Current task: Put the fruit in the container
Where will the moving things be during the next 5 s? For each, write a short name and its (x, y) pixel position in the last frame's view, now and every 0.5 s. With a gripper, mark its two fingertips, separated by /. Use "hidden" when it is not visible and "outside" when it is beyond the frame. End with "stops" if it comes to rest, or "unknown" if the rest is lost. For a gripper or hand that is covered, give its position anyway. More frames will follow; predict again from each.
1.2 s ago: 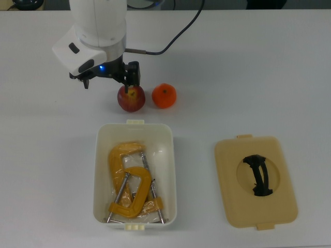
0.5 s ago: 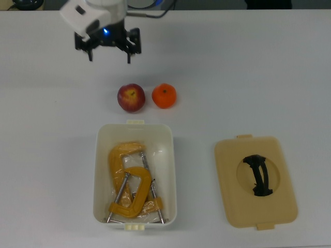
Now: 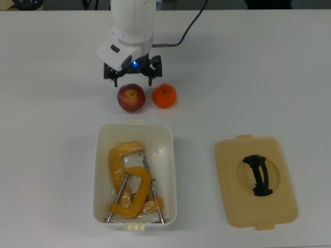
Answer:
red apple: (131, 98) (131, 98) (131, 99) (125, 103) (121, 117) (121, 144) (119, 156) stops
gripper: (118, 85)/(149, 84) (119, 95)/(148, 93) (118, 98)/(144, 96) (112, 98)/(143, 98) (104, 122)/(137, 123) (105, 133)/(141, 135) (119, 90)/(153, 90) (143, 79)/(173, 76) (146, 89)/(173, 85) (152, 100)/(178, 95) (153, 101)/(176, 97)

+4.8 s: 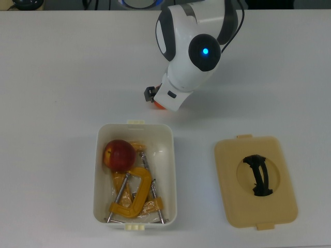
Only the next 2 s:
orange mandarin: (164, 97) (157, 100) (140, 120) (143, 140) (155, 151)
gripper: (154, 100)/(176, 96) (144, 102)/(170, 100) (122, 124)/(152, 124) (115, 130)/(151, 132) (89, 93)/(127, 95)

